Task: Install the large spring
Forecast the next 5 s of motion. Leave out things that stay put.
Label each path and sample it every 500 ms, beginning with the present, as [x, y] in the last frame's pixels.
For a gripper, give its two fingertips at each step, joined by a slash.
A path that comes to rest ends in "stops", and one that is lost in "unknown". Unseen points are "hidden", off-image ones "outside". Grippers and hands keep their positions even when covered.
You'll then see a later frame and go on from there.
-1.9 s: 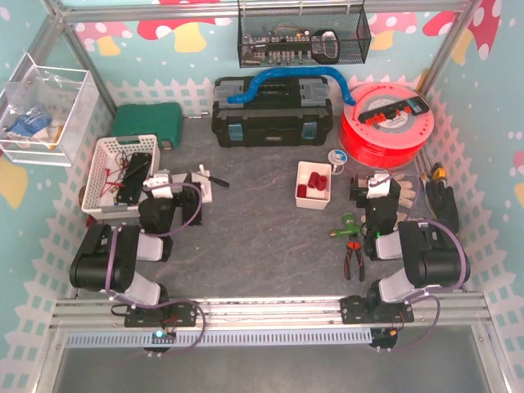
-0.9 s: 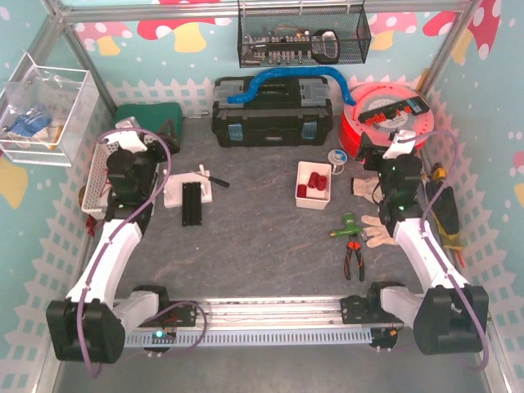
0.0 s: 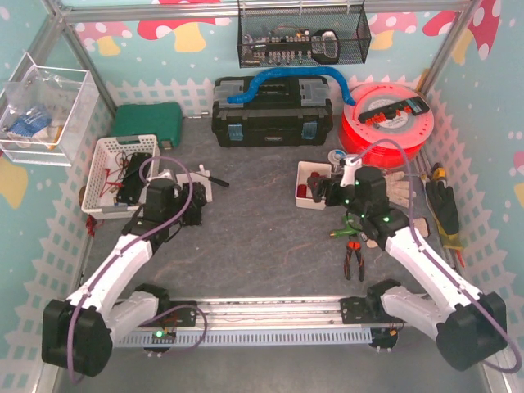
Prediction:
black aluminium extrusion: [192, 204] [192, 204] [192, 204] [192, 204] [192, 204] [184, 187] [182, 216] [159, 228] [151, 234] stops
left gripper: [183, 187]/[204, 188] [185, 205]/[210, 209] [182, 206]/[209, 211] [180, 206]/[208, 210] [182, 205]/[202, 206] [175, 185]/[195, 187] [174, 220]/[192, 209] [159, 237]/[165, 219] [153, 243]/[157, 223] [157, 224]/[161, 198] [214, 196]/[205, 178]
right gripper: [308, 180]/[322, 175] [298, 196]/[314, 192] [304, 192]/[319, 191] [307, 190]/[322, 190] stops

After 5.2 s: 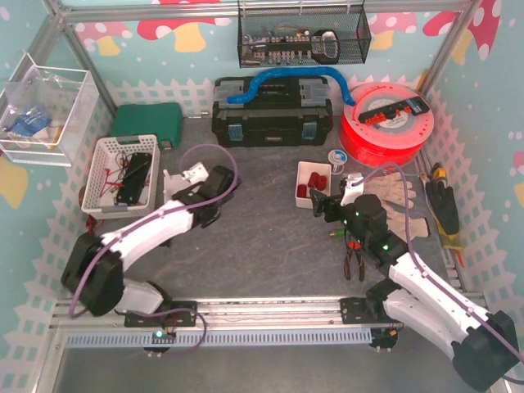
left gripper: [239, 183]/[224, 170] [261, 171]/[246, 160] [254, 166]/[241, 158] [253, 165]/[247, 160] [253, 156]/[249, 153] [248, 148]/[243, 145] [244, 147]/[231, 141] [242, 166]/[226, 159] [238, 192]/[220, 193] [238, 196]/[220, 198] [237, 195]/[218, 198]
right gripper: [310, 189]/[325, 190] [311, 188]/[326, 190] [311, 188]/[326, 190] [311, 188]/[326, 190] [311, 188]/[326, 190] [312, 188]/[327, 190] [311, 189]/[326, 190] [306, 190]/[320, 188] [304, 180]/[317, 176] [307, 177]/[320, 177] [305, 175]/[317, 178]

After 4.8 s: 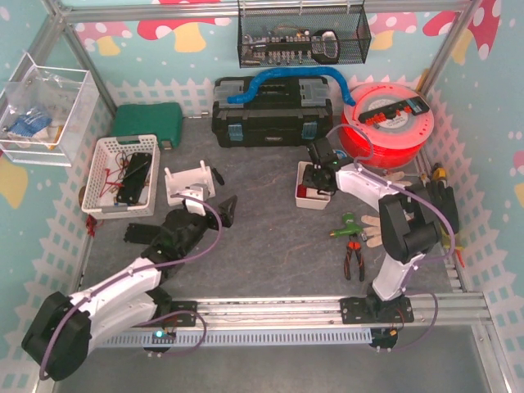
large red spring: hidden hidden hidden hidden [301, 166] [274, 187] [258, 204] [257, 202] [256, 200] [226, 172] hidden
left gripper: [237, 196]/[219, 198] [237, 194]/[218, 197] [236, 193]/[217, 196] [232, 192]/[214, 195] [230, 190]/[212, 191] [240, 189]/[226, 182] [250, 195]/[239, 186] [253, 200]/[248, 192] [253, 202]/[252, 195] [225, 176]/[225, 169] [207, 156]/[199, 153]
right gripper: [305, 174]/[318, 177] [305, 177]/[317, 180] [305, 178]/[315, 180] [302, 172]/[312, 174] [297, 167]/[306, 165] [270, 192]/[279, 186] [255, 209]/[262, 201] [255, 206]/[261, 197] [252, 207]/[263, 194] [266, 199]/[282, 189] [280, 195]/[296, 185]

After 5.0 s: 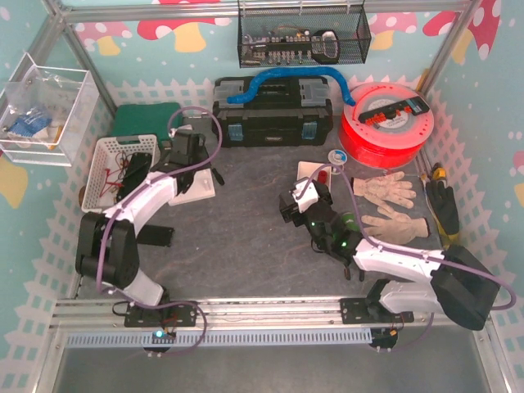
left gripper: [206, 156]/[198, 152] [209, 160]/[200, 157] [209, 165]/[200, 163] [210, 168]/[199, 167] [213, 163]/[197, 159] [222, 164]/[204, 161] [232, 179]/[214, 170] stops
right gripper: [280, 195]/[296, 185] [280, 196]/[296, 185] [279, 196]/[295, 186] [278, 196]/[295, 186] [280, 195]/[296, 185] [296, 181]/[311, 174] [307, 171]/[323, 170] [309, 176]/[324, 175] stops

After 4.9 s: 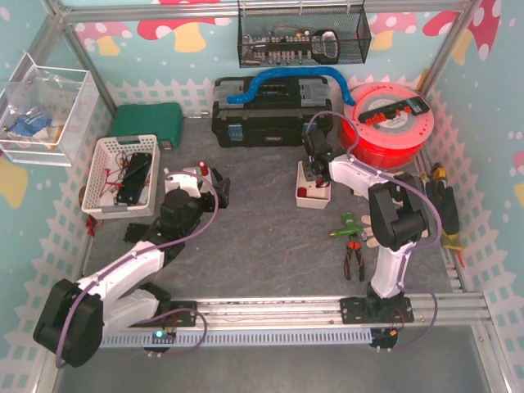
large red spring: [322, 178] [322, 178] [319, 178] hidden [264, 179] [262, 181] [260, 183] [254, 189] [255, 190] [259, 196] [259, 198]
left gripper: [229, 179]/[211, 171] [228, 178]/[210, 171] [228, 178]/[210, 171] [226, 180]/[200, 177] [251, 190]/[230, 178] [266, 191]/[249, 175] [261, 188]/[255, 177] [257, 191]/[251, 184] [258, 196]/[251, 189] [259, 202]/[254, 195] [259, 203]/[253, 195]
right gripper: [309, 178]/[324, 176] [309, 179]/[323, 177] [313, 179]/[323, 177] [303, 165]/[312, 161] [277, 174]/[281, 167] [262, 184]/[263, 175] [261, 185]/[261, 175] [261, 184]/[269, 169] [278, 196]/[284, 174] [274, 210]/[284, 187] [264, 208]/[271, 191]

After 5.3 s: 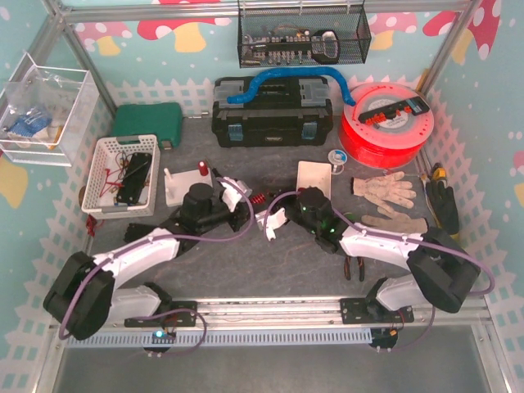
large red spring: [258, 199] [250, 186] [247, 177] [245, 180] [246, 183] [247, 184] [237, 178] [223, 170] hidden hidden hidden
left gripper: [259, 204]/[253, 196] [226, 180]/[214, 170] [240, 182]/[228, 170] [244, 182]/[237, 169] [245, 184]/[241, 173] [246, 187]/[246, 178] [235, 182]/[236, 173] [205, 167]/[202, 161] [176, 158]/[167, 156] [172, 164]/[163, 162] [172, 167]/[162, 165]
right gripper: [257, 207]/[262, 193] [248, 191]/[251, 183] [241, 185]/[249, 175] [242, 188]/[249, 177] [242, 191]/[251, 180] [243, 192]/[253, 181] [243, 196]/[256, 183] [249, 204]/[268, 187] [262, 207]/[284, 193] stops

